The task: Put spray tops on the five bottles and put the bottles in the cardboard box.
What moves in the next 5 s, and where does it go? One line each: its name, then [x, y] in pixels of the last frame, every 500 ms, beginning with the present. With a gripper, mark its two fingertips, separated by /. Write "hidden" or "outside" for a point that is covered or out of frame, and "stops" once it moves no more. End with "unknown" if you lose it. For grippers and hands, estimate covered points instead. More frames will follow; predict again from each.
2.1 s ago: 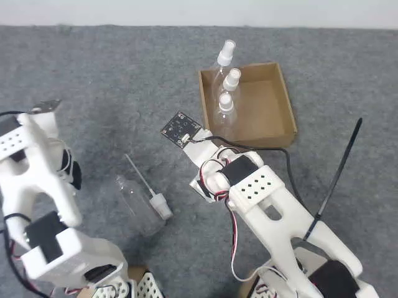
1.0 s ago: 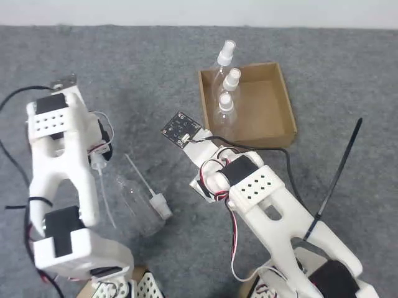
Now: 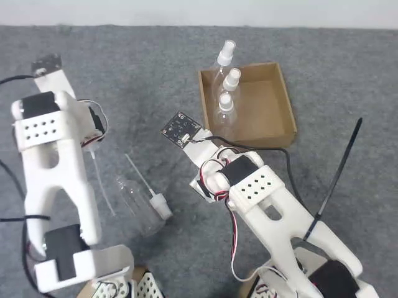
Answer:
white spray top with tube: [93, 155] [92, 150] [100, 150] [101, 148] [100, 147] [99, 145] [99, 142] [99, 139] [91, 138] [89, 138] [98, 141]
left gripper: [83, 140]/[101, 135] [80, 129]/[97, 123] [86, 127]/[103, 120] [87, 131]/[103, 121] [86, 133]/[100, 122] [84, 134]/[95, 123] [83, 135]/[93, 121] [83, 136]/[91, 120] [72, 137]/[78, 121] [70, 138]/[75, 122] [80, 139]/[87, 123]
right gripper: [202, 184]/[222, 163] [202, 184]/[222, 163] [202, 184]/[222, 163] [202, 184]/[222, 163] [202, 184]/[222, 163] [200, 187]/[220, 166] [197, 192]/[216, 170] [193, 195]/[211, 173] stops

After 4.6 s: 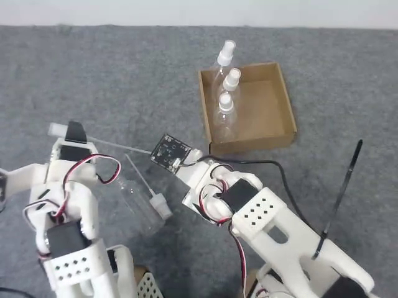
white spray top with tube: [89, 138] [100, 141] [108, 142] [115, 140] [107, 141] [112, 141] [116, 142] [121, 143] [126, 143] [129, 143] [138, 143]
left gripper: [70, 138]/[75, 122] [83, 139]/[89, 123] [92, 138]/[100, 123] [100, 136]/[108, 121] [90, 138]/[98, 122] [95, 137]/[103, 122] [100, 138]/[109, 123] [106, 138]/[115, 124] [111, 139]/[121, 124] [115, 139]/[124, 125] [125, 139]/[136, 125]

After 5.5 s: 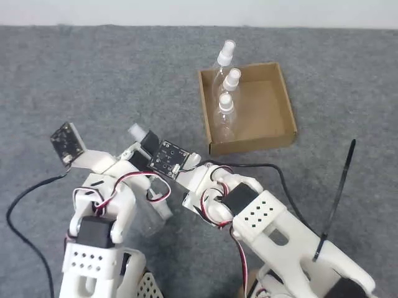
white spray top with tube: [153, 148] [160, 152] [168, 156] [172, 156] [175, 156] [179, 155] [184, 151] [193, 139] [197, 139] [194, 149] [188, 162]
clear plastic bottle: hidden hidden hidden hidden hidden hidden hidden hidden [213, 164] [208, 169] [196, 174]
left gripper: [139, 143]/[151, 130] [146, 147]/[160, 135] [154, 150]/[168, 139] [155, 155]/[173, 142] [155, 159]/[178, 145] [153, 161]/[181, 144] [140, 155]/[177, 132] [128, 149]/[164, 128] [129, 147]/[165, 127] [133, 146]/[169, 127] [141, 147]/[179, 132]
right gripper: [190, 197]/[209, 173] [187, 196]/[208, 173] [184, 194]/[206, 172] [185, 191]/[208, 168] [185, 187]/[209, 165] [187, 183]/[210, 161] [191, 177]/[215, 156] [195, 167]/[220, 147] [194, 165]/[221, 144] [187, 170]/[214, 147] [177, 178]/[200, 153]

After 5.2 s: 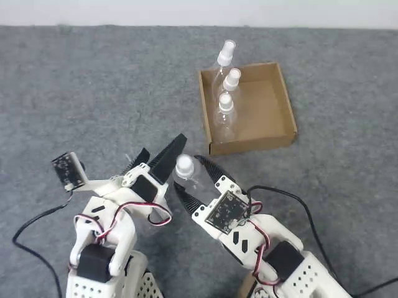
white spray top with tube: [186, 168] [186, 172] [186, 172] [206, 155] [242, 133] [270, 122] [282, 112] [279, 99] [275, 86] [271, 72] [271, 61]
clear plastic bottle: [192, 176] [188, 171] [188, 170] [208, 155] [239, 136] [263, 124] [274, 115] [273, 107] [272, 99] [269, 89] [269, 79]
left gripper: [144, 148]/[183, 133] [141, 148]/[179, 133] [125, 144]/[163, 126] [118, 141]/[158, 123] [115, 139]/[154, 122] stops
right gripper: [173, 181]/[195, 155] [173, 181]/[194, 155] [173, 181]/[193, 155] [192, 163]/[215, 140] [222, 138]/[251, 121] [245, 122]/[278, 110] [257, 111]/[292, 102] [256, 102]/[290, 94] [255, 93]/[289, 86] [253, 84]/[286, 78] [254, 76]/[285, 70]

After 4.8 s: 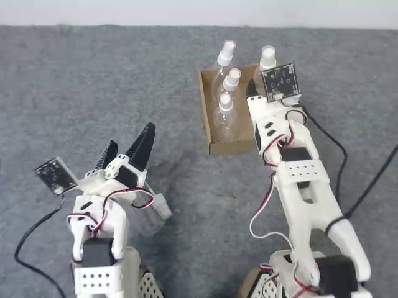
white spray top with tube: [267, 65] [277, 55] [275, 50] [274, 50] [272, 50] [271, 51] [272, 52] [273, 53] [273, 53] [274, 55] [275, 59]
clear plastic bottle: [266, 83] [274, 74] [271, 70] [270, 70] [269, 70] [268, 70] [269, 72] [269, 73] [270, 73] [271, 75] [272, 78]
right gripper: [251, 79]/[282, 73] [259, 71]/[289, 66] [257, 66]/[285, 62] [256, 66]/[284, 62] [255, 66]/[283, 63] [254, 67]/[282, 64] [255, 75]/[282, 70] [255, 81]/[283, 75] [258, 86]/[285, 80] [261, 92]/[287, 87] [262, 94]/[288, 89]

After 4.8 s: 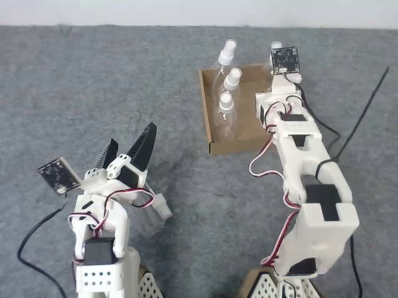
left gripper: [112, 138]/[153, 122] [112, 138]/[153, 122] [112, 138]/[153, 122] [112, 138]/[153, 122] [112, 138]/[153, 122] [112, 139]/[153, 122] [112, 139]/[153, 123] [113, 139]/[153, 123] [99, 141]/[141, 123] [84, 144]/[126, 124] [69, 149]/[110, 125]
right gripper: [262, 93]/[288, 88] [263, 94]/[289, 90] [263, 96]/[289, 91] [263, 99]/[290, 94] [264, 102]/[291, 97] [262, 109]/[290, 104] [261, 116]/[289, 111] [259, 123]/[288, 118] [252, 130]/[280, 122] [243, 137]/[271, 127] [225, 152]/[251, 137]

